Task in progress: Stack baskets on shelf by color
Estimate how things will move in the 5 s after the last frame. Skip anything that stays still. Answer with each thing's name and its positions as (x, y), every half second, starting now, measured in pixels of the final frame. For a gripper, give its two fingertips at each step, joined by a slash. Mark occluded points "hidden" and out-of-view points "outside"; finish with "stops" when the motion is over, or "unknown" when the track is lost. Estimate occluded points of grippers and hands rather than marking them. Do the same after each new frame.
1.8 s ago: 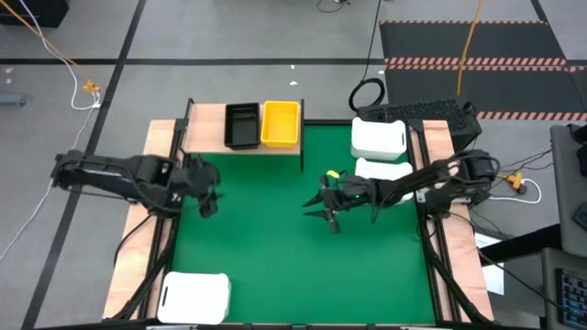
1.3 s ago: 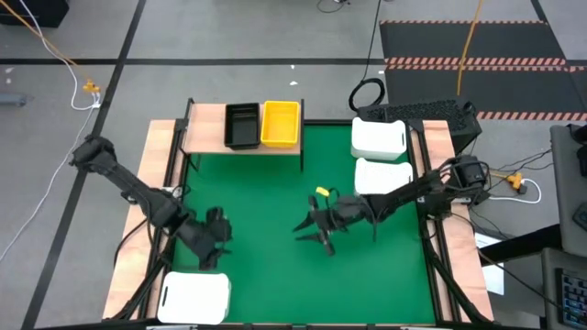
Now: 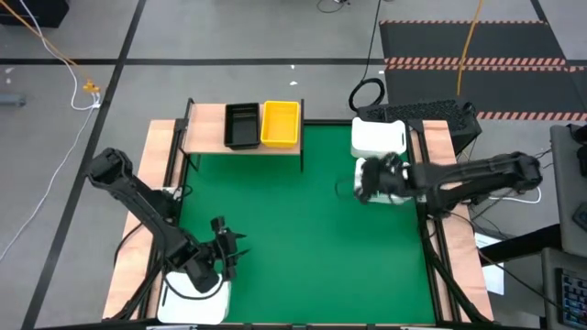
white plastic basket: (379, 139) (379, 140) (379, 140) (379, 140) (364, 141) (333, 172) (280, 249) (277, 254) stops
robot's left gripper: (246, 237)/(249, 250) (254, 220)/(257, 233) (255, 210)/(259, 223) (253, 215)/(258, 227) (253, 215)/(257, 227) (250, 217)/(254, 229) (243, 212)/(248, 224) (242, 216)/(246, 229) (241, 217)/(245, 230) (241, 215)/(246, 228) (242, 211)/(247, 223)
robot's right gripper: (360, 174)/(364, 170) (348, 141)/(354, 138) (343, 138)/(351, 133) (348, 143)/(354, 139) (358, 143)/(358, 143) (334, 210)/(334, 210) (301, 277)/(301, 277) (302, 280)/(299, 276) (326, 252)/(323, 241) (351, 212)/(352, 203) (292, 253)/(293, 245)

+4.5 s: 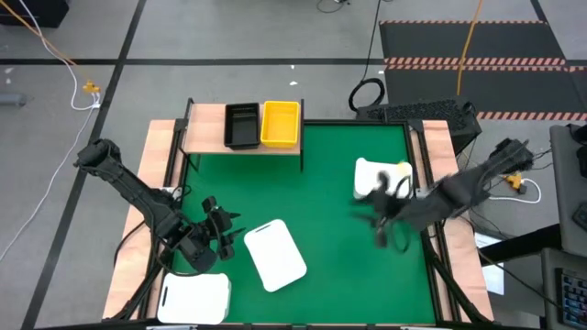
white plastic basket: (275, 255) (275, 255) (275, 255) (275, 255) (275, 255) (275, 255) (254, 241) (233, 227) (203, 138) (206, 130) (208, 121)
robot's left gripper: (241, 215)/(246, 228) (242, 211)/(247, 223) (240, 215)/(245, 228) (240, 211)/(245, 223) (231, 215)/(236, 227) (230, 214)/(236, 226) (226, 210)/(233, 222) (204, 205)/(213, 215) (195, 202)/(203, 211) (201, 196)/(205, 209) (201, 191)/(205, 205)
robot's right gripper: (351, 212)/(352, 203) (292, 253)/(293, 245) (264, 258)/(263, 250) (257, 243)/(255, 236) (289, 269)/(285, 261) (296, 286)/(292, 279) (299, 276)/(299, 276) (267, 252)/(266, 252) (218, 175)/(218, 175) (215, 143)/(215, 143) (208, 143)/(208, 143)

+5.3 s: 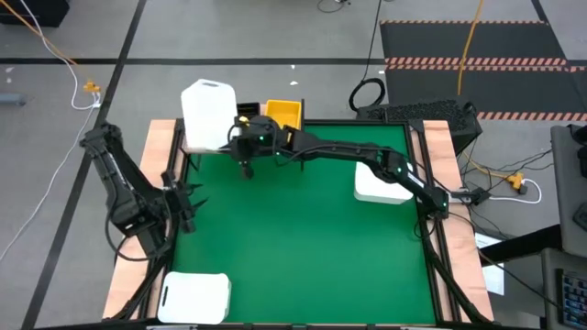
white plastic basket: (210, 115) (208, 138) (211, 171) (223, 209) (232, 216) (227, 220) (218, 195) (213, 159) (204, 127) (201, 112) (204, 118)
robot's left gripper: (203, 185)/(209, 198) (210, 177)/(216, 191) (230, 190)/(232, 205) (238, 232)/(238, 246) (240, 240)/(241, 248) (225, 253)/(225, 253) (203, 228)/(203, 228) (206, 177)/(206, 177) (195, 147)/(195, 147) (197, 139)/(197, 139) (201, 150)/(201, 150)
robot's right gripper: (218, 149)/(218, 149) (224, 168)/(224, 168) (230, 194)/(230, 194) (243, 237)/(243, 237) (251, 246)/(250, 244) (267, 266)/(263, 259) (312, 253)/(308, 246) (320, 241)/(317, 233) (318, 241)/(315, 233) (319, 242)/(316, 235) (320, 243)/(318, 238)

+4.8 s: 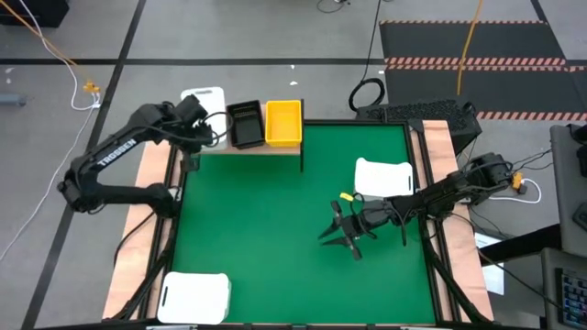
robot's left gripper: (200, 149)/(200, 149) (194, 144)/(194, 146) (187, 137)/(190, 146) (173, 149)/(183, 158) (173, 161)/(176, 164) (222, 190)/(222, 193) (245, 242)/(245, 247) (242, 289)/(244, 292) (224, 298)/(231, 302) (218, 296)/(232, 301) (229, 303)/(231, 304)
robot's right gripper: (319, 242)/(317, 237) (320, 243)/(318, 238) (320, 243)/(318, 238) (317, 235)/(316, 231) (321, 233)/(320, 227) (323, 231)/(322, 226) (324, 233)/(322, 228) (323, 232)/(322, 227) (326, 241)/(325, 236) (329, 251)/(327, 245) (329, 251)/(327, 246)

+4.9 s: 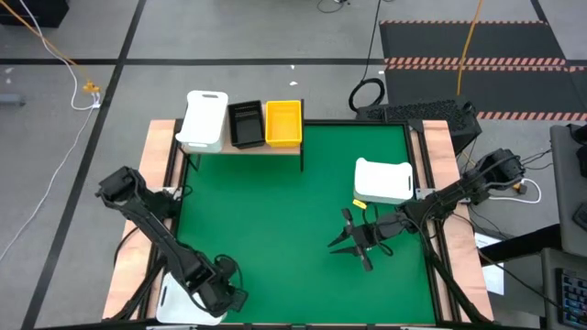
white plastic basket: (194, 299) (225, 273) (256, 247) (256, 247) (256, 247) (256, 247) (256, 247) (257, 247) (258, 248) (259, 249) (261, 243)
robot's left gripper: (225, 299)/(230, 301) (242, 303)/(242, 303) (275, 263)/(279, 267) (257, 240)/(256, 251) (240, 215)/(240, 221) (232, 216)/(234, 221) (235, 211)/(232, 216) (245, 218)/(240, 219) (244, 211)/(239, 209) (245, 222)/(240, 219) (241, 231)/(236, 232)

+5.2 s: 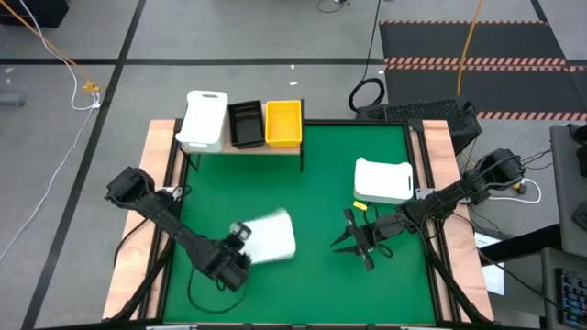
white plastic basket: (262, 238) (239, 233) (250, 236) (239, 191) (227, 146) (216, 109) (206, 102) (196, 94) (193, 98) (196, 107) (199, 117)
robot's left gripper: (240, 241)/(237, 245) (257, 262)/(257, 268) (248, 265)/(248, 265) (229, 248)/(229, 248) (219, 202)/(219, 202) (217, 143)/(217, 143) (204, 122)/(204, 122) (202, 127)/(202, 128) (184, 136)/(184, 137) (184, 144)/(184, 144) (192, 146)/(192, 147)

